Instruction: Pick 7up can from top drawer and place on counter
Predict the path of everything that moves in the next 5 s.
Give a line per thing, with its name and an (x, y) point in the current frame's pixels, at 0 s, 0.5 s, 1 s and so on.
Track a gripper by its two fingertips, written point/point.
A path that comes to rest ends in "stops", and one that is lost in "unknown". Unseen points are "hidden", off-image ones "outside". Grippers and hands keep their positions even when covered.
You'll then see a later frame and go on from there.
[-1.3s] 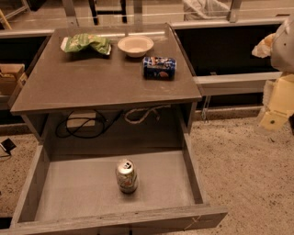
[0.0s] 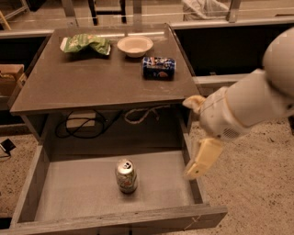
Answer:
silver 7up can: (127, 176) (127, 176) (127, 176) (127, 176) (127, 176) (127, 176) (127, 176) (131, 162) (132, 135) (127, 104) (104, 79)
robot gripper with yellow fingers: (183, 103)/(188, 177) (172, 110)/(179, 183) (165, 112)/(174, 184) (144, 125)/(152, 191) (130, 134)/(135, 196) (122, 143)/(126, 194) (118, 159)/(119, 188) (121, 149)/(123, 172) (120, 121)/(122, 143) (113, 89)/(116, 110) (90, 67)/(92, 83)

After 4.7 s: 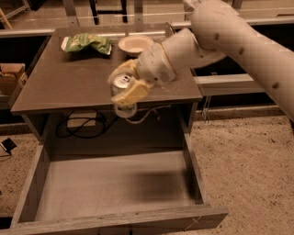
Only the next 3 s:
silver 7up can: (124, 95) (93, 76) (59, 66) (54, 69) (51, 81) stops
robot gripper with yellow fingers: (109, 80)/(113, 100) (79, 62)/(80, 78) (46, 48)/(43, 64) (42, 53)/(37, 69) (39, 64)/(33, 82) (43, 60)/(35, 91) (51, 50)/(38, 98)

